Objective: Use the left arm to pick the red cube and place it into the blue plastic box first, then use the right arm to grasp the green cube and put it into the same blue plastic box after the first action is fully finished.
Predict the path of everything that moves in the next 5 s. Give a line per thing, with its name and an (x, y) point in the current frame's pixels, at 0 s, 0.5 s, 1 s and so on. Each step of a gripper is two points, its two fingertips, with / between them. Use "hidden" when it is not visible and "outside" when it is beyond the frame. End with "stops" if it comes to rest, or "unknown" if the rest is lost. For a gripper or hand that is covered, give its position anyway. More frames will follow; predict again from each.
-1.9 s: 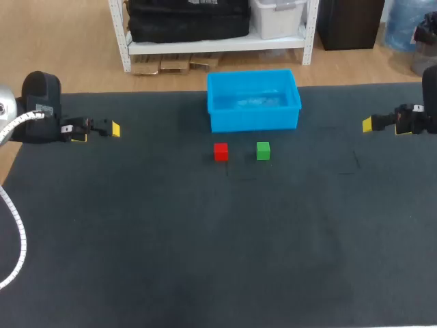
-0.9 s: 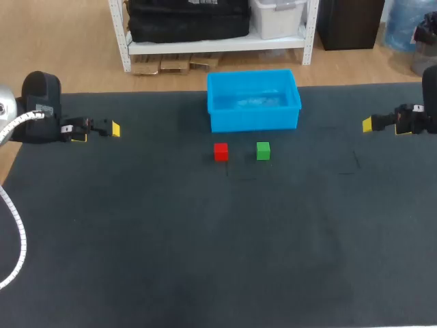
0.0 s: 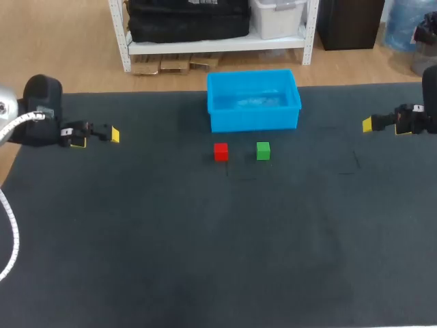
robot's left gripper: (85, 144)/(115, 139) (92, 136)/(125, 131) (106, 130)/(142, 126) (123, 124)/(161, 119) (141, 116)/(180, 112) (151, 118)/(191, 115) (162, 116)/(203, 115) (177, 116)/(217, 116) (181, 122)/(220, 121) (188, 129)/(226, 128) (195, 137)/(232, 137)

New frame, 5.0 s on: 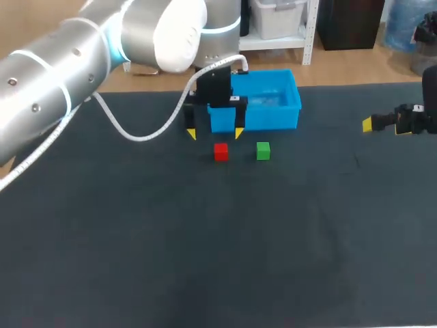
red cube: (221, 152) (221, 152) (221, 152) (221, 152) (221, 152) (219, 153) (217, 152) (217, 143) (218, 126) (219, 107) (218, 94)
robot's left gripper: (195, 137)/(232, 137) (194, 145)/(231, 144) (196, 150)/(232, 149) (195, 154)/(231, 153) (196, 157)/(231, 156) (199, 158)/(229, 157) (209, 158)/(221, 158) (208, 148)/(221, 148) (210, 132)/(223, 132) (211, 113)/(224, 112) (210, 101)/(223, 100)

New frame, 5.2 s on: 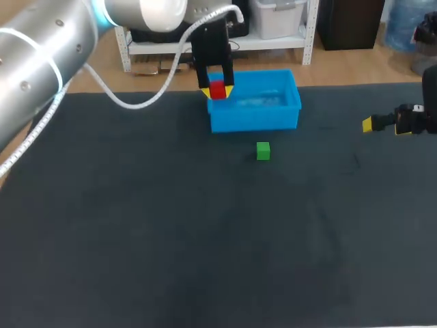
red cube: (217, 90) (217, 77) (219, 66) (227, 58) (229, 55) (230, 59) (230, 64) (230, 69) (229, 79) (243, 101) (251, 113)
robot's left gripper: (210, 96)/(223, 95) (209, 84)/(222, 83) (212, 72)/(226, 71) (221, 65)/(234, 63) (223, 61)/(236, 59) (225, 66)/(237, 64) (225, 70)/(237, 67) (225, 77)/(237, 74) (225, 85)/(236, 83) (217, 89)/(244, 84) (214, 90)/(247, 84)

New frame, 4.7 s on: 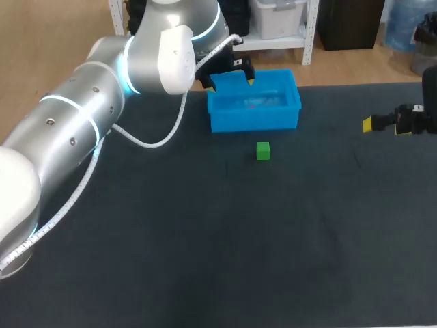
robot's left gripper: (215, 90)/(247, 84) (214, 89)/(247, 83) (208, 83)/(242, 78) (196, 87)/(230, 82) (182, 96)/(216, 92) (169, 108)/(204, 105) (158, 111)/(192, 110) (148, 118)/(179, 120) (137, 121)/(166, 125) (140, 121)/(168, 124) (149, 121)/(178, 127)

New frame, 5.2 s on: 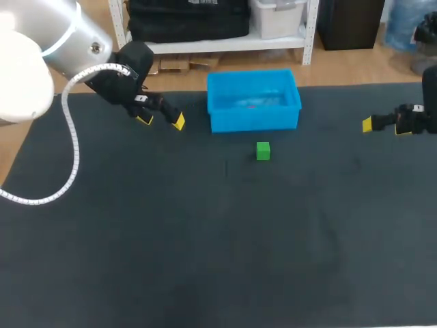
robot's right gripper: (365, 129)/(396, 132) (365, 128)/(395, 130) (344, 127)/(376, 130) (334, 118)/(370, 118) (317, 115)/(354, 114) (298, 110)/(337, 108) (280, 109)/(320, 106) (266, 111)/(306, 107) (255, 114)/(295, 110) (251, 123)/(290, 120) (245, 130)/(283, 127)

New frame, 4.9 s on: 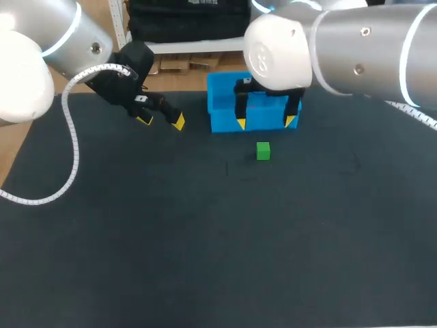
green cube: (263, 151) (263, 151) (263, 151) (263, 151) (263, 151) (263, 151) (263, 151) (263, 151) (263, 151) (266, 150) (269, 143)
robot's right gripper: (246, 128)/(285, 125) (244, 139)/(282, 136) (245, 147)/(282, 143) (245, 148)/(281, 144) (242, 151)/(277, 147) (244, 154)/(279, 150) (247, 156)/(281, 152) (247, 158)/(281, 154) (247, 158)/(279, 155) (260, 157)/(271, 156) (262, 151)/(274, 150)

